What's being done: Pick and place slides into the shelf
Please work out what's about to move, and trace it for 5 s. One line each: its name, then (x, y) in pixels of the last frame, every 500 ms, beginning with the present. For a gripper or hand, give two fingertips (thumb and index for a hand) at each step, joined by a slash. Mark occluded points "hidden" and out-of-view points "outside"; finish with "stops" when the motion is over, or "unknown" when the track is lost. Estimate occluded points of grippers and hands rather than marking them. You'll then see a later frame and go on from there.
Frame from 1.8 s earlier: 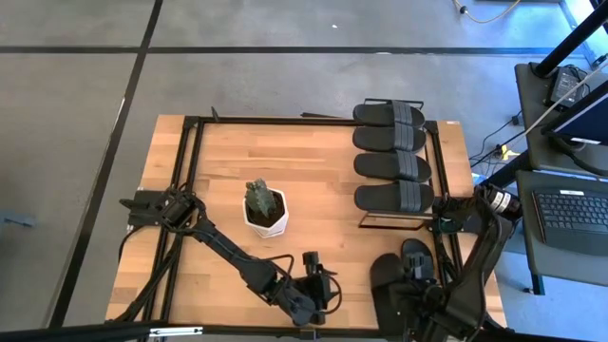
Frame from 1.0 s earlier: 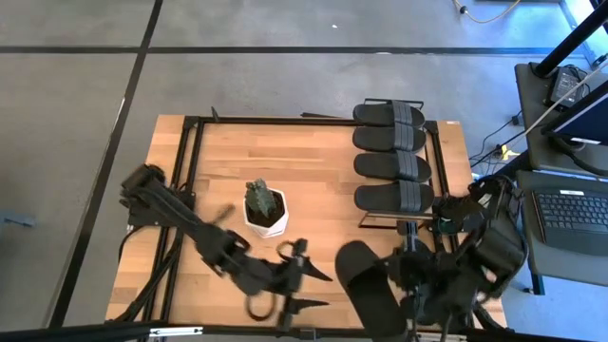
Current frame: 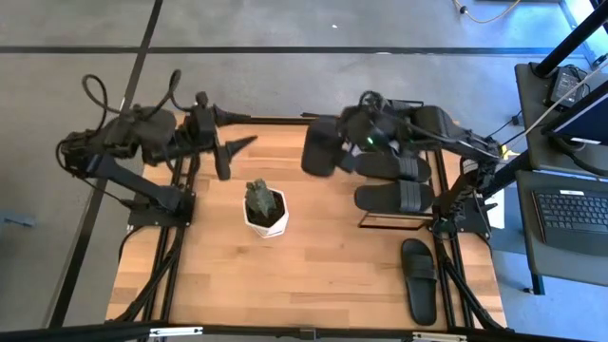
black slide sandal: (325, 145) (317, 146) (310, 147) (304, 148) (307, 154) (309, 160) stops
robot's left gripper: (252, 120)/(259, 139) (258, 106)/(265, 120) (251, 113)/(259, 124) (246, 116)/(254, 126) (244, 119)/(252, 129) (243, 121)/(251, 130) (249, 136)/(254, 145) (254, 160)/(258, 167) (270, 173)/(273, 181) (273, 177)/(275, 186) (265, 160)/(269, 167)
robot's right gripper: (339, 129)/(339, 129) (322, 120)/(322, 120) (308, 130)/(308, 130) (311, 138)/(311, 138) (311, 142)/(312, 141) (308, 145)/(312, 141) (301, 130)/(306, 124) (312, 98)/(317, 90) (325, 100)/(331, 92) stops

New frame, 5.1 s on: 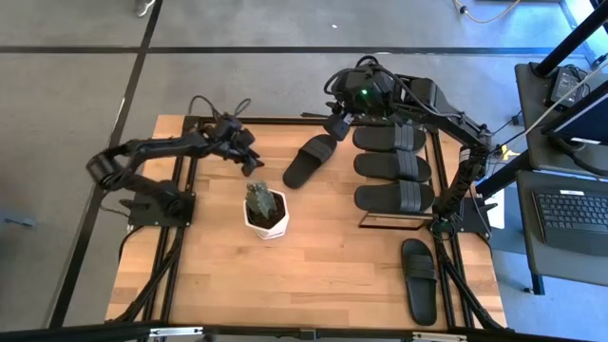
cactus in white pot: (266, 212) (266, 212) (266, 212) (267, 212) (268, 213) (273, 218) (285, 229) (291, 236) stops
robot's left gripper: (261, 158)/(265, 165) (232, 162)/(239, 168) (234, 175)/(241, 182) (238, 190)/(246, 199) (238, 187)/(246, 196) (246, 193)/(253, 202) (265, 205)/(269, 215) (268, 208)/(272, 219) (272, 179)/(276, 190) (279, 173)/(283, 184) (282, 171)/(287, 180)
robot's right gripper: (328, 103)/(333, 95) (331, 99)/(336, 91) (333, 97)/(338, 88) (335, 100)/(340, 91) (335, 100)/(341, 92) (336, 101)/(342, 93) (339, 104)/(345, 96) stops

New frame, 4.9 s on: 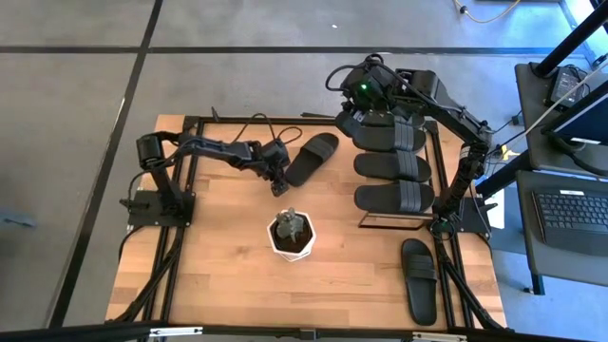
black slide sandal: (312, 160) (314, 155) (317, 150) (319, 146) (319, 146) (321, 146) (322, 145) (321, 146) stops
robot's left gripper: (281, 174)/(286, 183) (284, 158)/(290, 166) (287, 140)/(294, 146) (292, 161)/(297, 168) (293, 157)/(299, 164) (293, 154)/(299, 162) (298, 157)/(303, 165) (293, 156)/(299, 163) (290, 144)/(296, 152) (268, 148)/(273, 158) (274, 153)/(278, 163)

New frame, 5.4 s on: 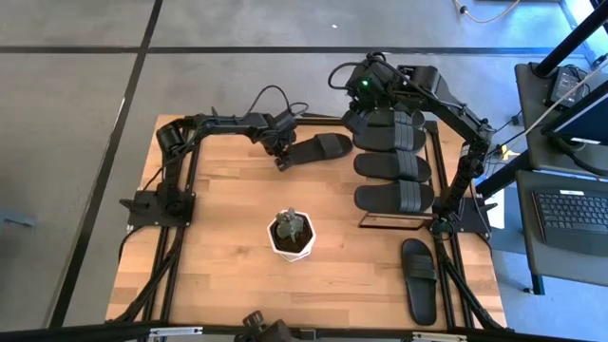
black slide sandal: (319, 148) (328, 145) (332, 143) (332, 143) (332, 143) (332, 143) (335, 143) (341, 142) stops
robot's left gripper: (280, 153)/(285, 162) (296, 148)/(301, 156) (295, 152)/(301, 160) (294, 133)/(298, 141) (290, 145)/(294, 153) (297, 152)/(300, 161) (300, 150)/(303, 159) (310, 147)/(314, 156) (304, 136)/(309, 145) (296, 103)/(299, 113) (282, 100)/(286, 111)
robot's right gripper: (352, 104)/(357, 96) (352, 104)/(357, 96) (353, 104)/(358, 97) (357, 108)/(362, 100) (358, 108)/(363, 100) (358, 108)/(363, 100) (358, 108)/(363, 100) (357, 108)/(362, 100) (352, 103)/(357, 95) (319, 101)/(323, 94) (312, 123)/(316, 117)

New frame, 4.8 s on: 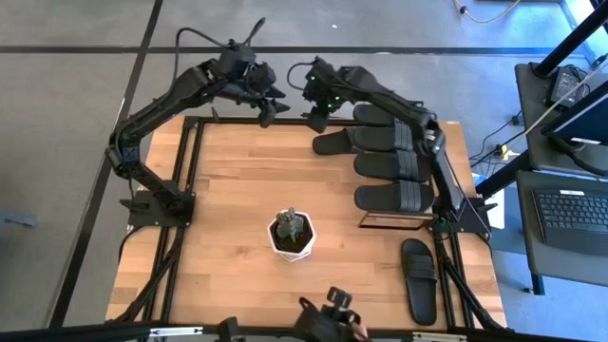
black slide sandal: (346, 142) (347, 142) (351, 141) (358, 140) (368, 140) (373, 140) stops
hand on the right: (348, 335)/(353, 323) (338, 334)/(342, 320) (337, 332)/(341, 317) (343, 329)/(349, 314) (351, 329)/(359, 314) (355, 329)/(365, 314) (354, 331)/(362, 316) outside outside outside outside
robot's right gripper: (314, 114)/(317, 107) (309, 137)/(311, 131) (311, 147)/(313, 141) (324, 144)/(326, 138) (339, 140)/(340, 134) (345, 139)/(347, 133) (327, 138)/(330, 133) (304, 128)/(305, 121) (331, 175)/(330, 167) (355, 227)/(354, 217) (388, 281)/(388, 270)

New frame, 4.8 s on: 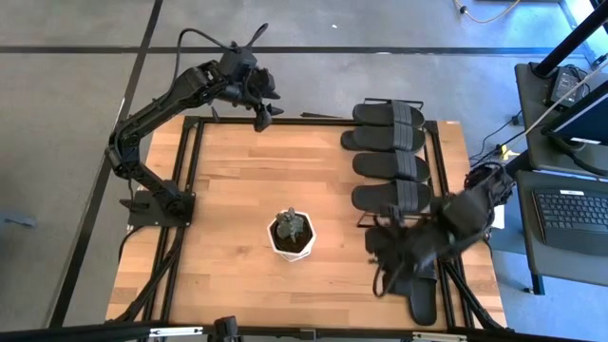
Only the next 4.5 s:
black slide sandal: (419, 281) (419, 281) (419, 281) (419, 281) (419, 280) (420, 278) (420, 273) (420, 269) (415, 276) (405, 282)
robot's right gripper: (370, 259)/(369, 248) (419, 294)/(421, 284) (423, 281)/(425, 272) (422, 276)/(424, 268) (421, 277)/(423, 269) (420, 278)/(422, 270) (428, 268)/(430, 260) (426, 263)/(428, 258) (426, 267)/(426, 267) (414, 271)/(414, 271)

